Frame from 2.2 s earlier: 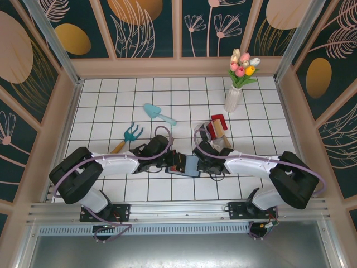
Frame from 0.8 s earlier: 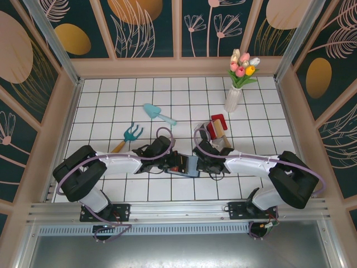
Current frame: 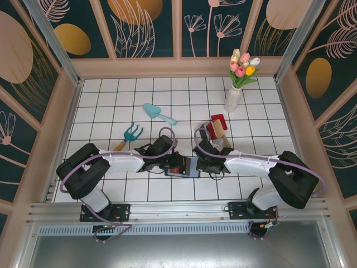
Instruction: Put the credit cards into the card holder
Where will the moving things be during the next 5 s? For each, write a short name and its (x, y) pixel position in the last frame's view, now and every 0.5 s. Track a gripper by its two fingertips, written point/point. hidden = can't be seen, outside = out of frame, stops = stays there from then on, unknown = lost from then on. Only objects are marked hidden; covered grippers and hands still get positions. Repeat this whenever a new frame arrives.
black credit card: (185, 166) (184, 166) (185, 166) (188, 166) (190, 166) (190, 166) (191, 165) (192, 165) stops
robot's left gripper: (181, 163)/(183, 163) (179, 165)/(182, 164) (180, 164)/(181, 164) (183, 165)/(184, 165) (185, 165)/(188, 164) (185, 165)/(190, 164) (177, 158)/(185, 157) (163, 156)/(173, 154) (166, 161)/(174, 159) stops
robot's right gripper: (204, 165)/(204, 165) (203, 165)/(204, 165) (203, 165)/(204, 165) (203, 165)/(204, 165) (203, 165)/(204, 165) (203, 165)/(204, 165) (204, 159)/(209, 161) (196, 154)/(203, 156) (193, 160)/(199, 161) stops

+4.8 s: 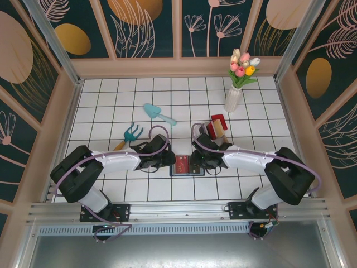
robot's left gripper: (167, 161)/(173, 160) (167, 161)/(173, 160) (171, 144)/(181, 141) (190, 129)/(200, 126) (194, 129)/(203, 126) (192, 133)/(201, 130) (186, 135)/(195, 131) (158, 162)/(169, 157) (166, 162)/(176, 157) (171, 159)/(177, 157) (187, 156)/(192, 153)
robot's right gripper: (194, 161)/(201, 163) (192, 158)/(199, 160) (217, 123)/(226, 125) (221, 124)/(230, 125) (220, 123)/(229, 123) (218, 124)/(227, 125) (213, 123)/(224, 123) (198, 158)/(209, 158) (200, 163)/(207, 163) (203, 163)/(205, 163) (201, 163)/(203, 164)

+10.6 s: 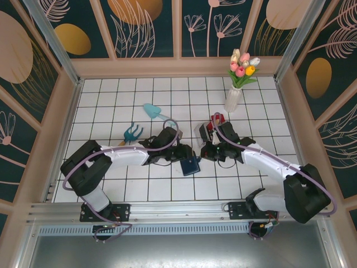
robot's left gripper: (186, 156)/(192, 154) (181, 158)/(185, 157) stops
robot's right gripper: (201, 155)/(202, 155) (198, 155)/(198, 155) (194, 159)/(194, 159) (192, 160)/(192, 160) (192, 160)/(192, 160) (192, 160)/(192, 160) (191, 162)/(192, 162) (193, 159)/(193, 159) stops

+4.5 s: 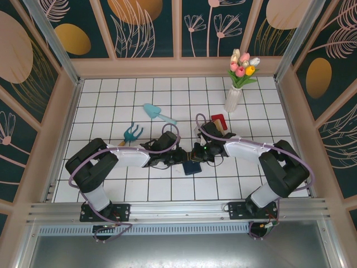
robot's left gripper: (184, 159)/(187, 159) (184, 159)/(187, 159) (184, 159)/(187, 159) (184, 159)/(187, 159) (183, 159)/(186, 159) (183, 158)/(186, 158) (182, 158)/(188, 157) (144, 129)/(161, 125) (93, 132)/(113, 123) (90, 128)/(110, 122) (89, 127)/(109, 121)
robot's right gripper: (192, 158)/(193, 159) (193, 159)/(194, 159) (193, 160)/(193, 160) (193, 161)/(193, 161) (192, 161)/(192, 161) (190, 158)/(192, 159) (202, 142)/(210, 144) (248, 132)/(263, 138) (244, 121)/(259, 124) (243, 120)/(262, 124) (245, 119)/(264, 124)

